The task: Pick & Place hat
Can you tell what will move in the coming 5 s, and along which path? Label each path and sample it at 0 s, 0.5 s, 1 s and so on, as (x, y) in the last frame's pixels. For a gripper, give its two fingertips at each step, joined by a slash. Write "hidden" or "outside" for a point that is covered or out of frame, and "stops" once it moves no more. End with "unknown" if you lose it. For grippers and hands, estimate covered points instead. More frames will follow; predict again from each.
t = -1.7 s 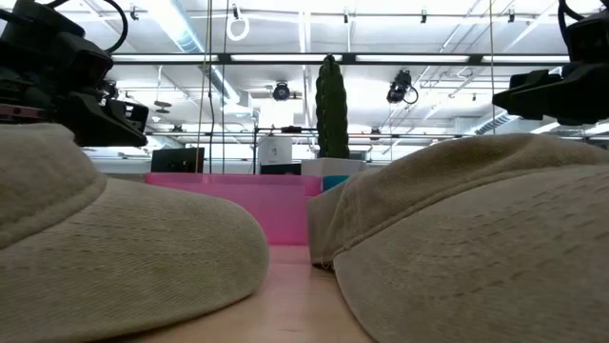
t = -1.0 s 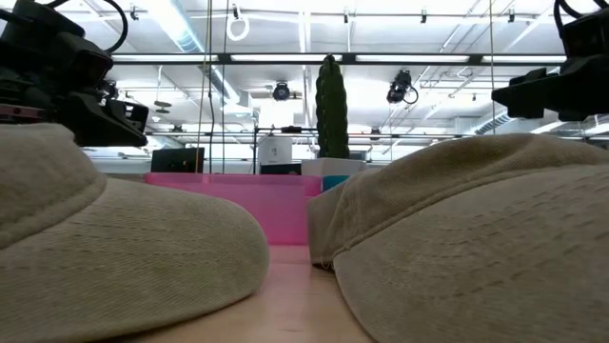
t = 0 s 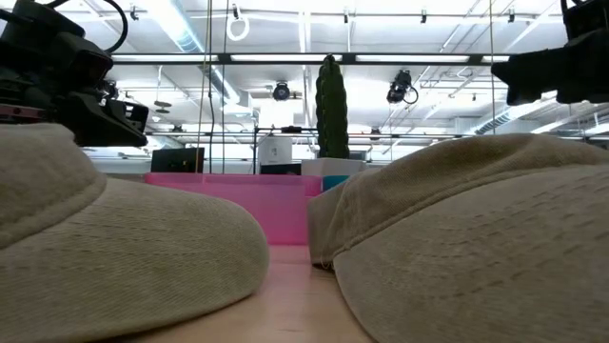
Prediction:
robot's right gripper: (508, 62)/(492, 68) outside/(499, 12) outside outside outside outside outside outside outside outside outside

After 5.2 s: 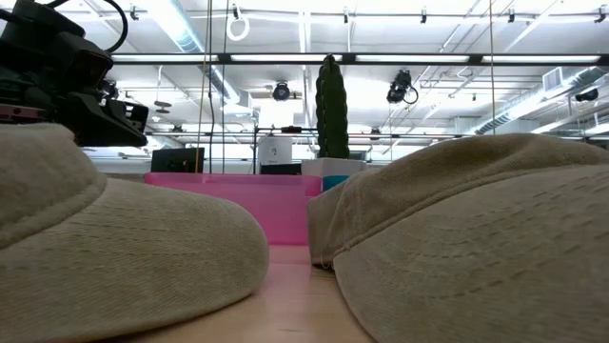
dark blue cap: hidden hidden hidden hidden (583, 117) (517, 96) (448, 125) (389, 142) (378, 180) hidden hidden
robot's right gripper: outside outside outside outside outside (549, 62)/(547, 65) (448, 109)/(448, 110) (400, 134)/(400, 135) (407, 172)/(406, 173) (399, 197)/(398, 198) (403, 195)/(399, 201)

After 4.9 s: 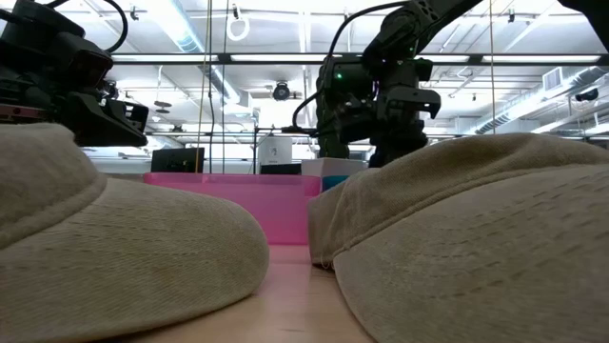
dark blue cap: hidden hidden hidden hidden hidden hidden hidden hidden (449, 125) (402, 166) (391, 180)
pink plastic bin: (234, 209) (234, 209) (234, 209) (234, 209) (234, 209) (234, 209) (234, 209) (234, 209) (234, 209) (234, 209) (221, 208)
blue plastic bin: (416, 212) (416, 212) (416, 212) (416, 212) (416, 212) (416, 212) (416, 212) (416, 212) (416, 212) (416, 212) (402, 212)
robot's right gripper: (400, 196)/(397, 200) (417, 153)/(411, 169) (422, 125)/(415, 137) (428, 121)/(426, 126) (449, 173)/(450, 175) (467, 215)/(467, 212) (476, 213)/(476, 213) (479, 158)/(479, 158) (447, 113)/(447, 113) (397, 144)/(397, 144) (369, 197)/(369, 197)

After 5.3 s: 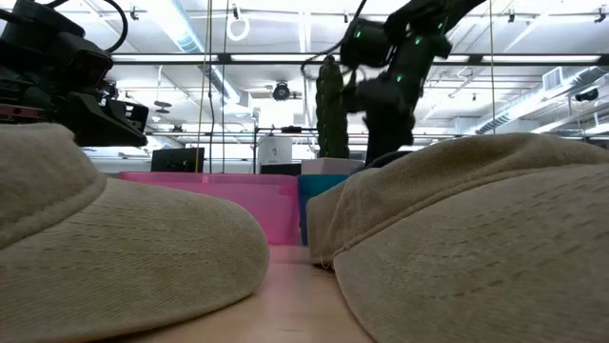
tan cap: (481, 238) (481, 238) (481, 238) (481, 238) (481, 238) (481, 238) (481, 238) (481, 238) (475, 244) (485, 239) (441, 198)
blue plastic bin: (392, 212) (393, 212) (394, 212) (400, 212) (409, 212) stops
robot's right gripper: (369, 172)/(369, 172) (358, 135)/(358, 135) (370, 187)/(370, 187) (375, 208)/(376, 208) (377, 196)/(379, 199) (370, 135)/(375, 150) (430, 54)/(417, 88) outside/(467, 47) (595, 139)/(513, 174) (593, 192)/(583, 196) (507, 33)/(506, 34)

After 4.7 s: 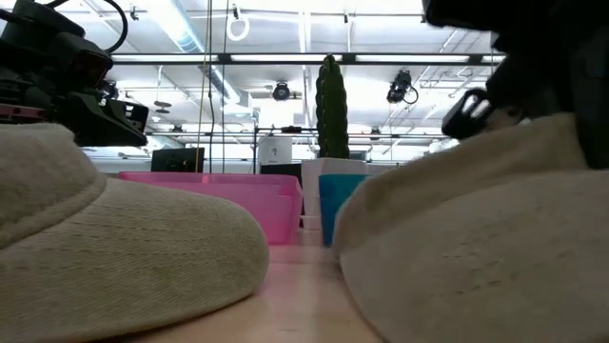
tan cap: (493, 234) (406, 173) (320, 112) (275, 108) (257, 141) (249, 153) (247, 152) hidden hidden hidden hidden
robot's left gripper: (143, 141)/(140, 141) (143, 141)/(140, 141) (143, 141)/(140, 141) (143, 141)/(139, 141) (143, 141)/(140, 141) (143, 141)/(140, 141) (143, 141)/(140, 141) (143, 141)/(140, 141) (143, 141)/(140, 141) (143, 141)/(140, 141) (148, 128)/(145, 128)
robot's right gripper: (590, 170)/(586, 172) outside (311, 58)/(311, 58) (270, 76)/(270, 76) (255, 131)/(255, 131) (259, 141)/(259, 141) (256, 137)/(255, 137) (255, 132)/(251, 136) (241, 111)/(243, 126) (236, 97)/(240, 116) (287, 16)/(282, 41)

